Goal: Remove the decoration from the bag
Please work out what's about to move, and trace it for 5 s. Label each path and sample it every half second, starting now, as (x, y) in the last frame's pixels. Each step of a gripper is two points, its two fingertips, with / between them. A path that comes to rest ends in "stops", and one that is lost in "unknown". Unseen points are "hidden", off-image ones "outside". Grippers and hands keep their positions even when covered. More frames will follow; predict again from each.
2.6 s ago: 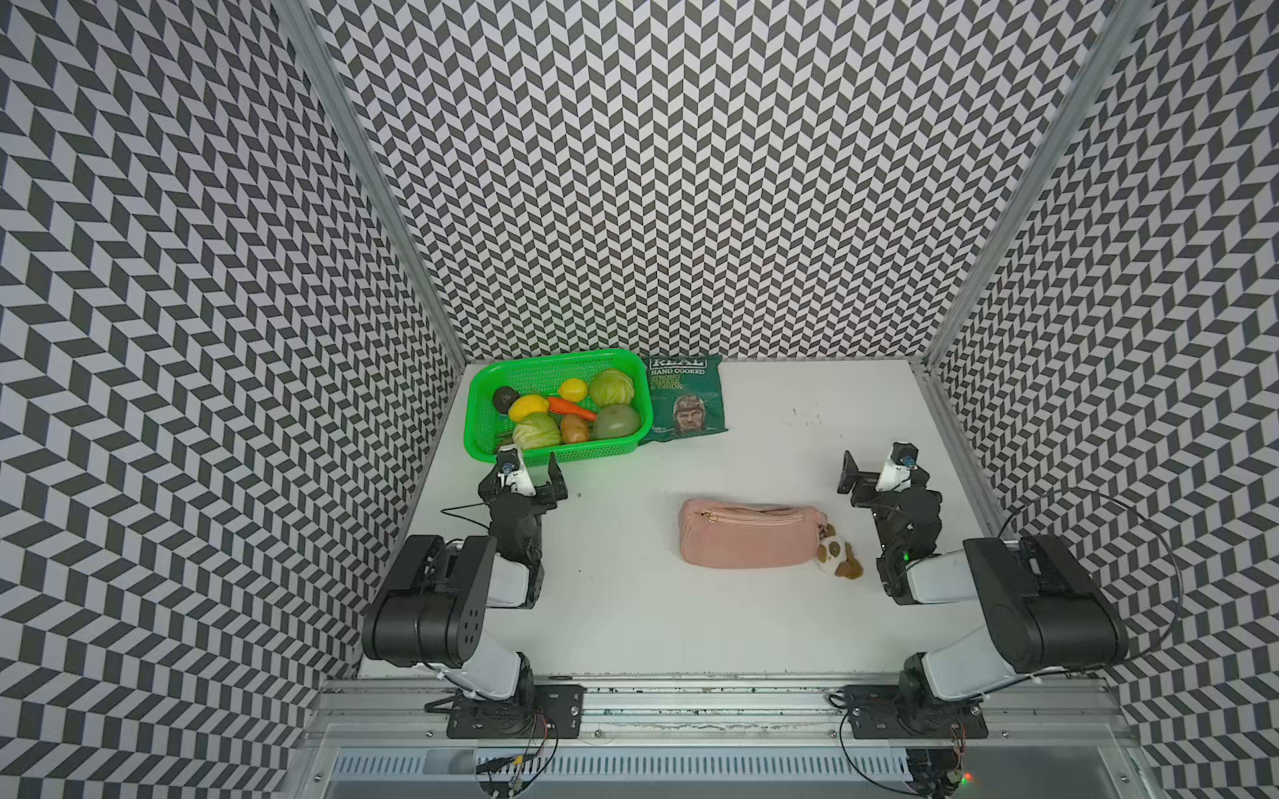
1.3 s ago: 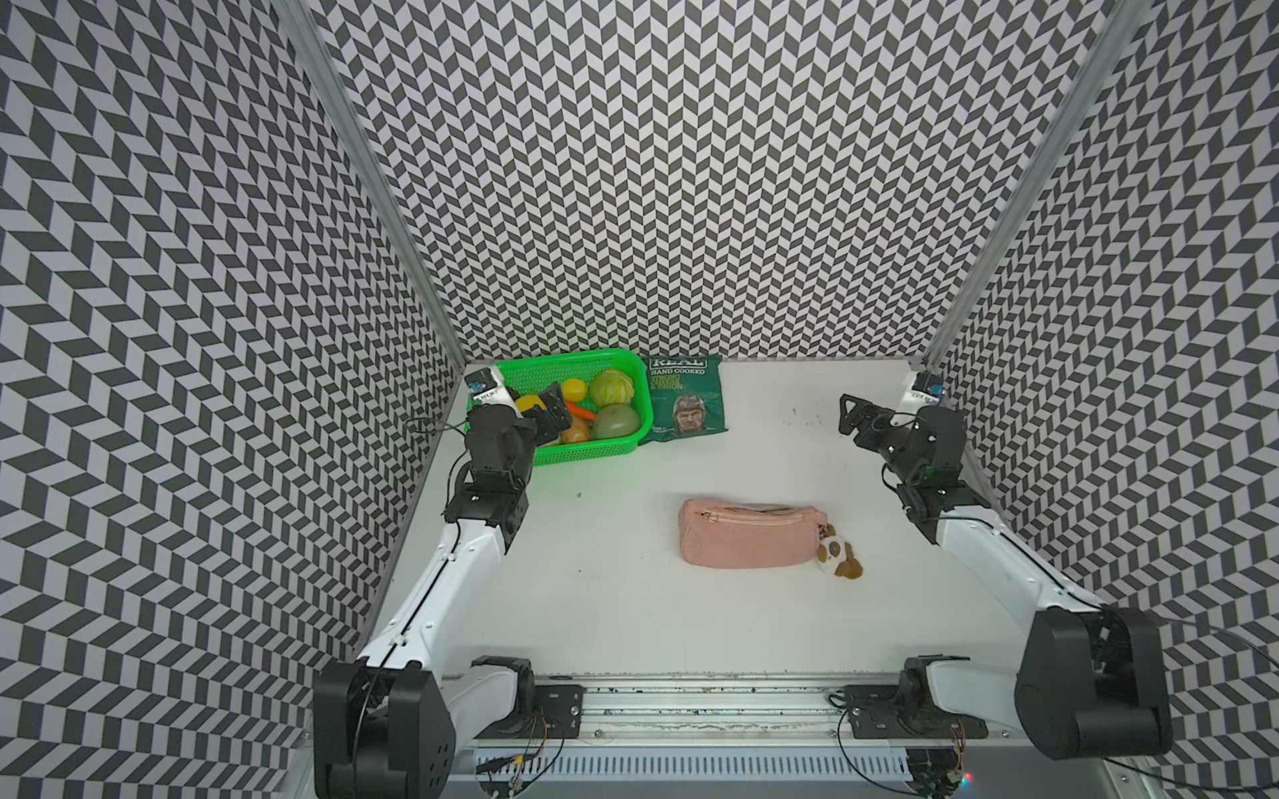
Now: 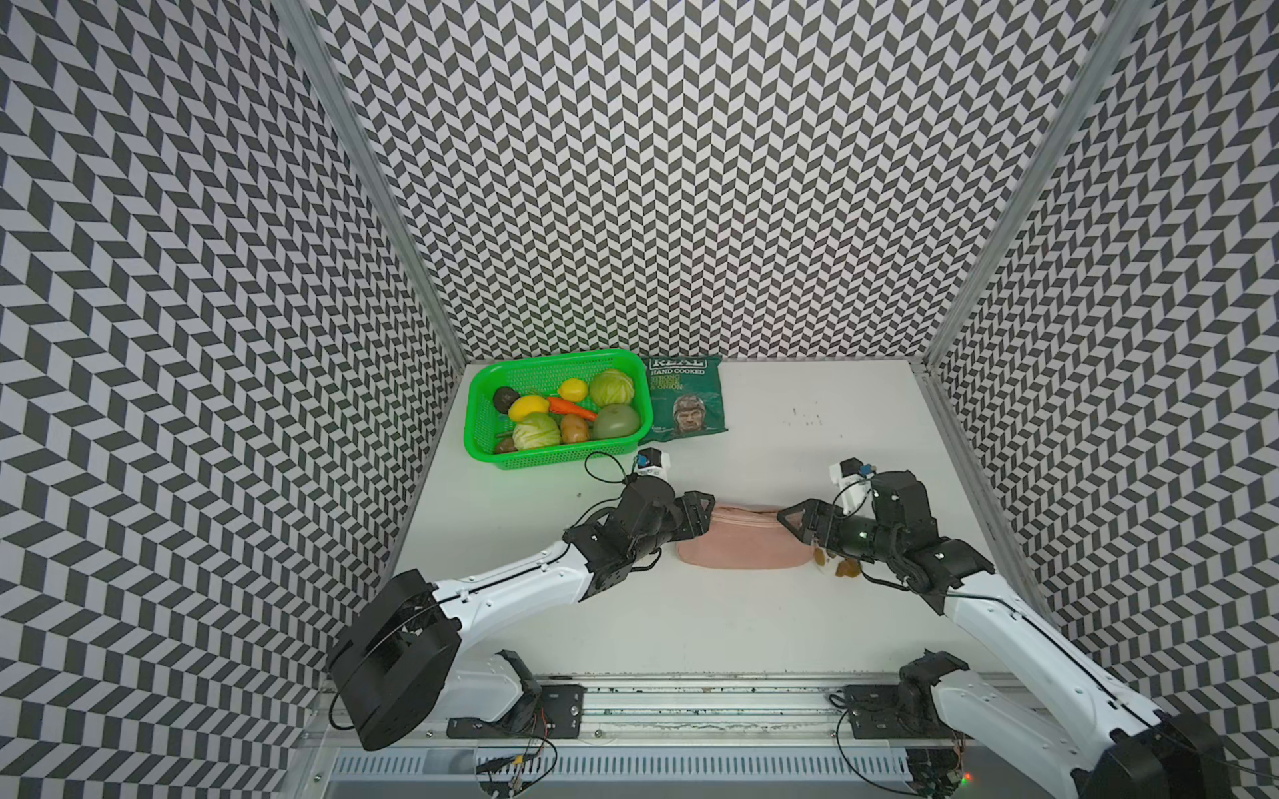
pink zippered pouch: (745, 535) (698, 512) (678, 501) (676, 498) (669, 499) (655, 501) stops
brown and white plush keychain: (835, 553) (787, 542) (762, 534) (753, 528) (747, 527) (737, 527) stops
robot's left gripper: (682, 506)/(714, 501) (652, 486)/(657, 484) (593, 478)/(632, 461) (656, 484)/(696, 472) (673, 494)/(706, 483) (633, 485)/(667, 470) (663, 494)/(700, 481) (669, 502)/(703, 483) stops
robot's right gripper: (778, 516)/(806, 527) (735, 510)/(762, 519) (716, 493)/(746, 501) (741, 448)/(766, 461) (696, 467)/(711, 479) (710, 471)/(725, 484) (729, 502)/(743, 504) (718, 518)/(730, 513) (709, 511)/(725, 504) (707, 516)/(719, 510) (711, 519)/(715, 517)

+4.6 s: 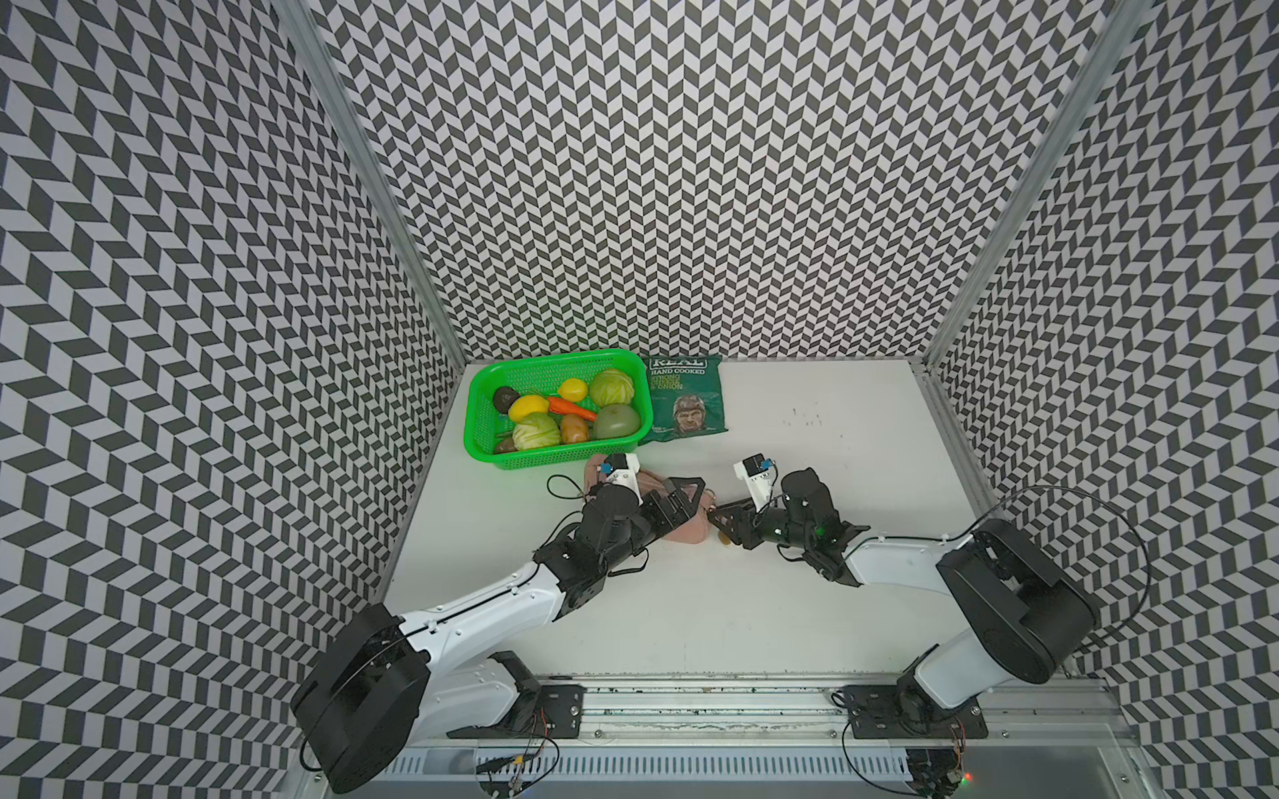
robot's left gripper: (671, 506)/(703, 484) (674, 504)/(706, 482) (690, 508)/(717, 485) (715, 513)/(734, 491) (713, 513)/(732, 491) (713, 512)/(731, 492) (717, 504)/(732, 486) (714, 496)/(724, 485) (718, 492)/(721, 489) (705, 478)/(707, 476) (702, 487)/(704, 485)
robot's right gripper: (708, 517)/(718, 511) (712, 519)/(714, 518) (720, 516)/(721, 515) (724, 515)/(725, 514) (730, 519)/(732, 518) (732, 515)/(733, 515) (732, 516)/(733, 515) (731, 515)/(733, 514) (731, 516)/(733, 515) (734, 520)/(760, 508) (741, 519)/(770, 506)

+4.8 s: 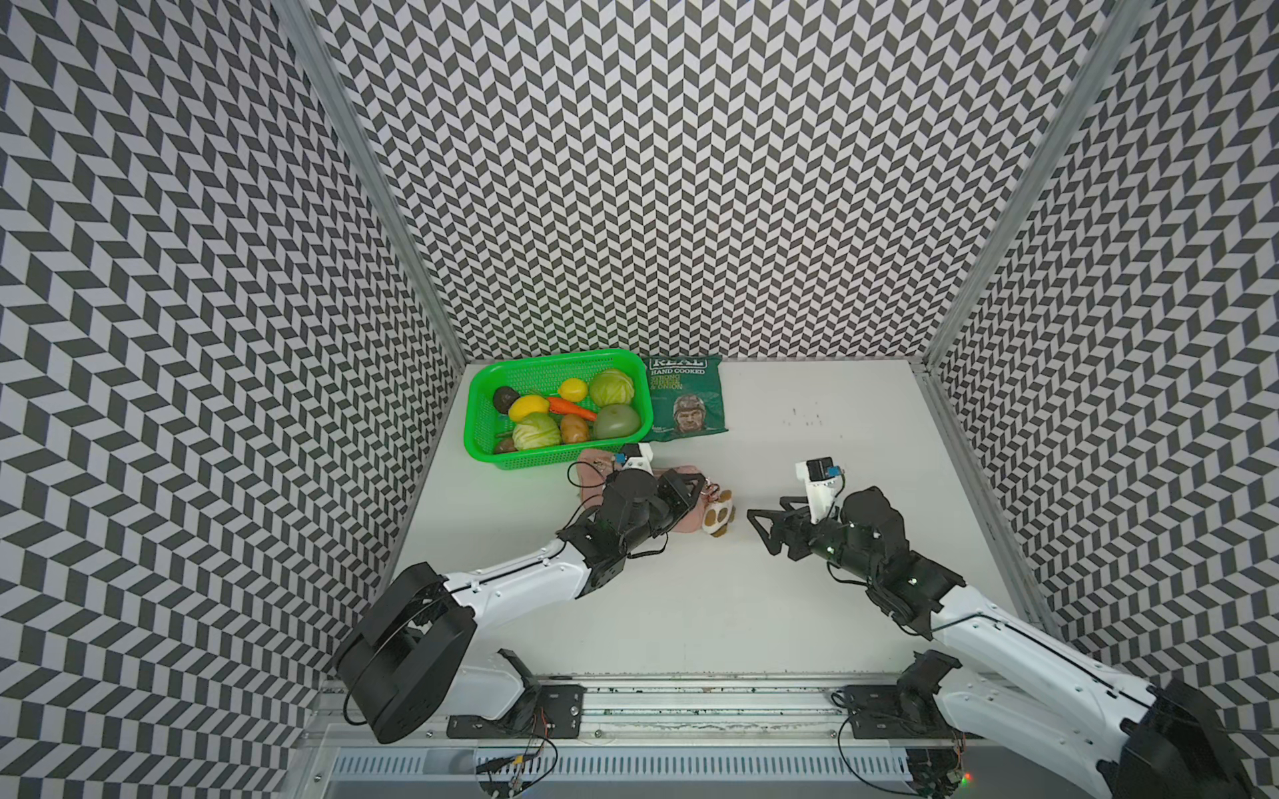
robot's right gripper: (747, 514)/(779, 503) (724, 523)/(756, 509) (716, 523)/(749, 510) (704, 513)/(738, 501) (702, 512)/(735, 501) (713, 524)/(745, 512) (708, 518)/(740, 506) (700, 506)/(731, 495) (701, 503)/(727, 493) (700, 500)/(721, 491) (703, 499)/(714, 494)

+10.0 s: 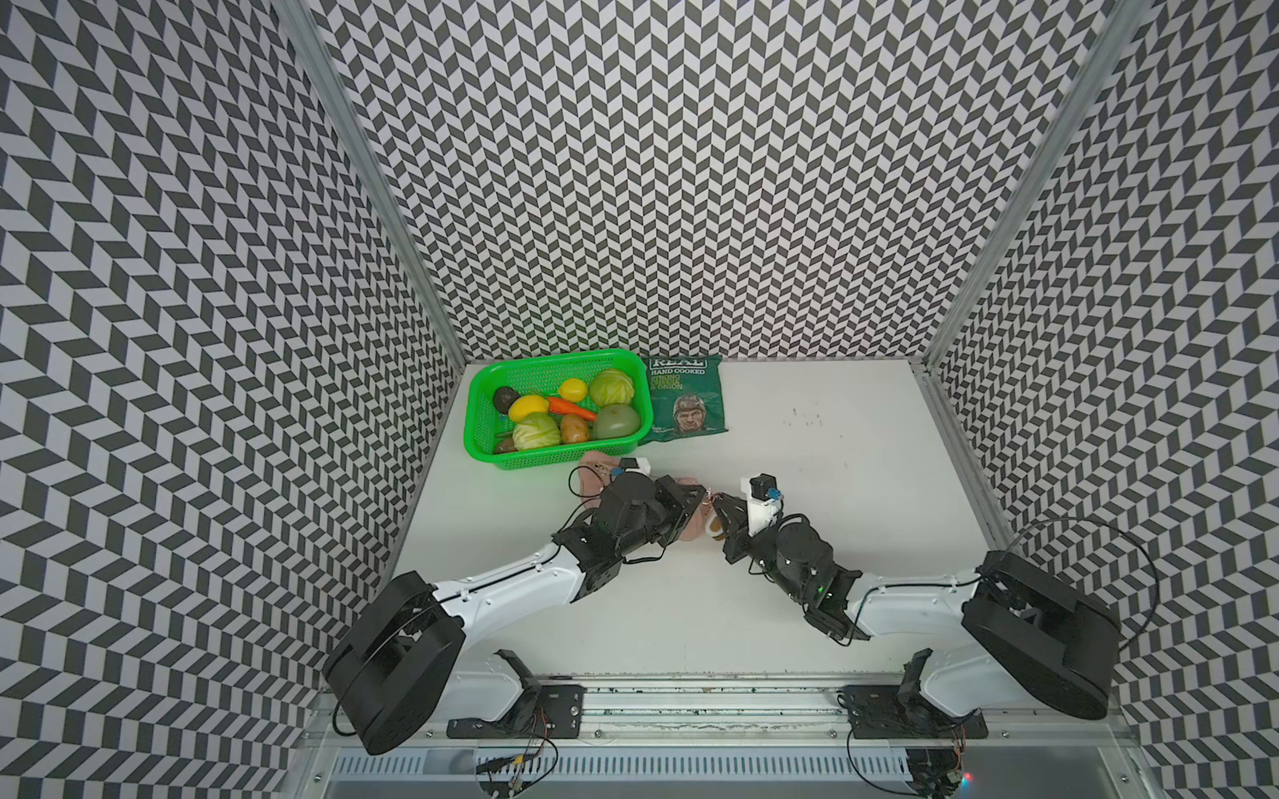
robot's right gripper: (715, 499)/(720, 496) (721, 500)/(725, 499) (722, 489)/(726, 489) (730, 509)/(753, 500) (708, 519)/(731, 503) (702, 519)/(725, 502) stops

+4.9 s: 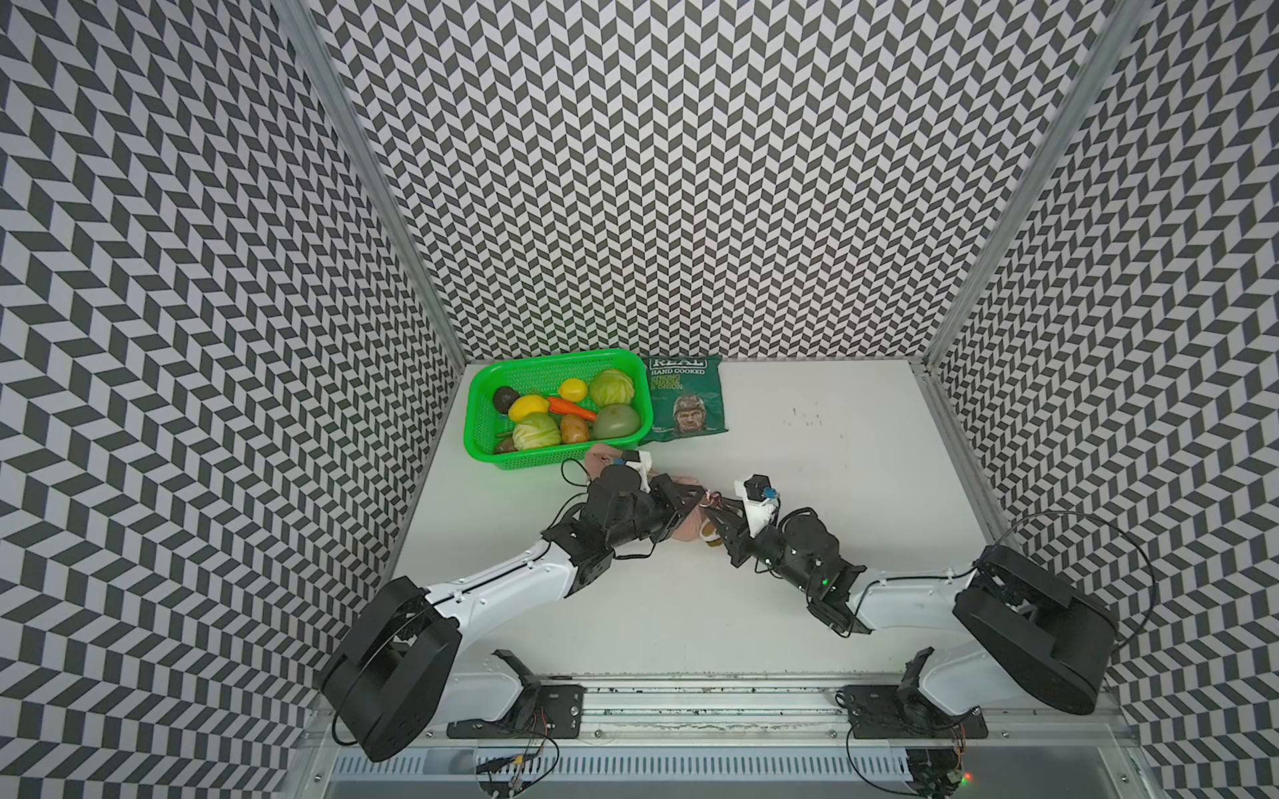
robot's right gripper: (707, 507)/(716, 501) (709, 506)/(718, 501) (707, 492)/(717, 489) (719, 500)/(728, 497) (767, 485)/(768, 485) (725, 514)/(747, 503) (709, 534)/(733, 523) (701, 511)/(726, 503) (696, 500)/(720, 493) (696, 495)/(717, 489) (693, 511)/(715, 502)

